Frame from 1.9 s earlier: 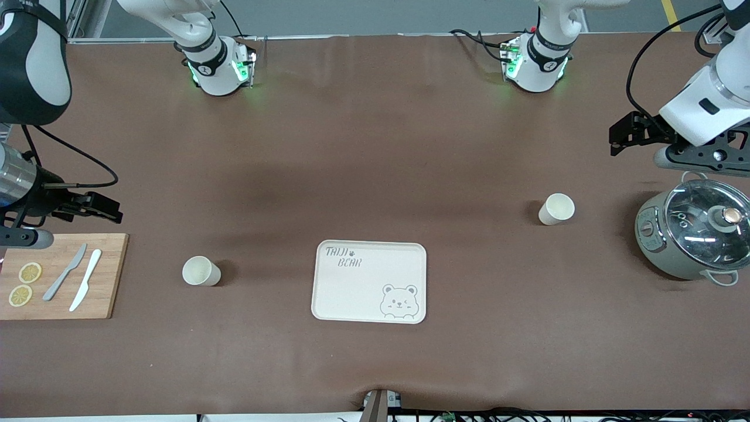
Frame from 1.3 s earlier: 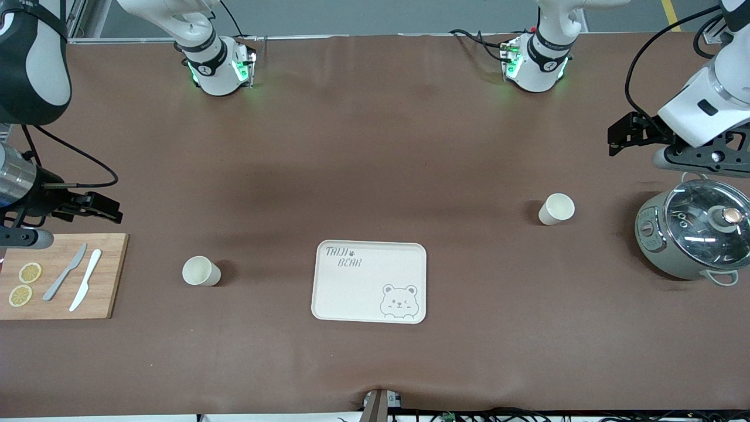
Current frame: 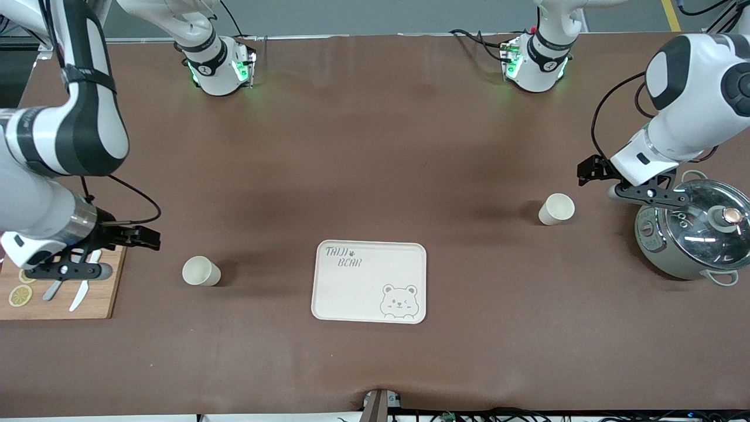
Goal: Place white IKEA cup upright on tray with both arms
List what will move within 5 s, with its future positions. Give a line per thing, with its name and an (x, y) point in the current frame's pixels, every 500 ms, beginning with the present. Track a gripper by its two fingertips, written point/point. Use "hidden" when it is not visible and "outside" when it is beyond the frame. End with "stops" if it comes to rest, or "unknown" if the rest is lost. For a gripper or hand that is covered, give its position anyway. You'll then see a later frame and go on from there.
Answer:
white cup: (557, 209) (557, 209) (557, 209) (557, 209) (557, 209) (558, 209) (556, 213) (535, 220) (515, 228) (478, 233) (440, 241)
robot's left gripper: (581, 183)/(621, 190) (567, 186)/(603, 192) (557, 188)/(590, 194) (558, 197)/(590, 203) (556, 206)/(588, 212) (566, 212)/(586, 216) (573, 216)/(576, 216) (567, 223)/(569, 223) (525, 232)/(527, 232) (488, 235)/(490, 235) (450, 242)/(451, 241)
robot's right gripper: (116, 246)/(157, 246) (135, 255)/(174, 253) (147, 260)/(184, 257) (154, 269)/(188, 262) (154, 274)/(185, 266) (158, 275)/(189, 267) (160, 279)/(191, 271) (163, 281)/(194, 273) (167, 283)/(198, 275) stops

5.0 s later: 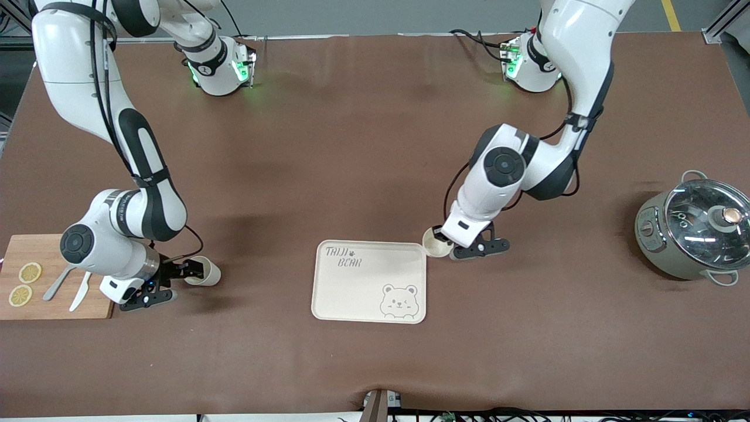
white cup: (202, 271) (201, 272) (199, 276) (201, 277) (209, 279) (241, 275) (273, 272) (305, 269) (323, 271) (336, 271) (343, 270)
white cup: (438, 241) (421, 251) (415, 258) (405, 261) stops
robot's left gripper: (448, 242)/(450, 242) (432, 251)/(433, 250) (425, 257)/(426, 257) (416, 261)/(418, 260) (416, 262)/(417, 262) (407, 263)/(431, 258) (426, 263)/(461, 256) (483, 256)/(521, 252) (545, 240)/(588, 239) (591, 205)/(639, 205) (615, 169)/(665, 168)
robot's right gripper: (171, 284)/(201, 276) (177, 284)/(199, 278) (189, 281)/(192, 281) (191, 282)/(192, 282) (199, 284)/(200, 284) (222, 282)/(223, 282) (275, 269)/(277, 269) (298, 266)/(299, 267) (317, 270)/(318, 271) (328, 271)/(329, 271) (336, 269)/(338, 269)

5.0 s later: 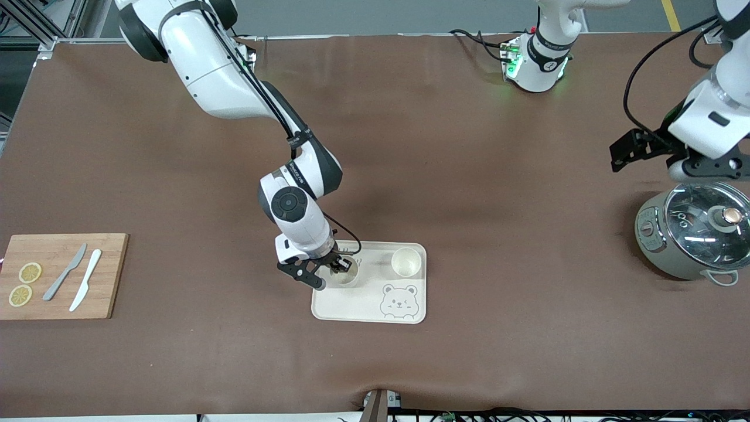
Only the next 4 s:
robot's left gripper: (615, 167)/(666, 166) (632, 140)/(684, 140) (657, 139)/(712, 139) (650, 152)/(703, 156) stops
robot's right gripper: (337, 269)/(338, 269) (336, 269)/(339, 270) (322, 265)/(345, 276) (317, 264)/(344, 277) (288, 235)/(321, 249) (195, 204)/(235, 215) (111, 212)/(152, 217) (76, 216)/(118, 218) (71, 220)/(113, 221)

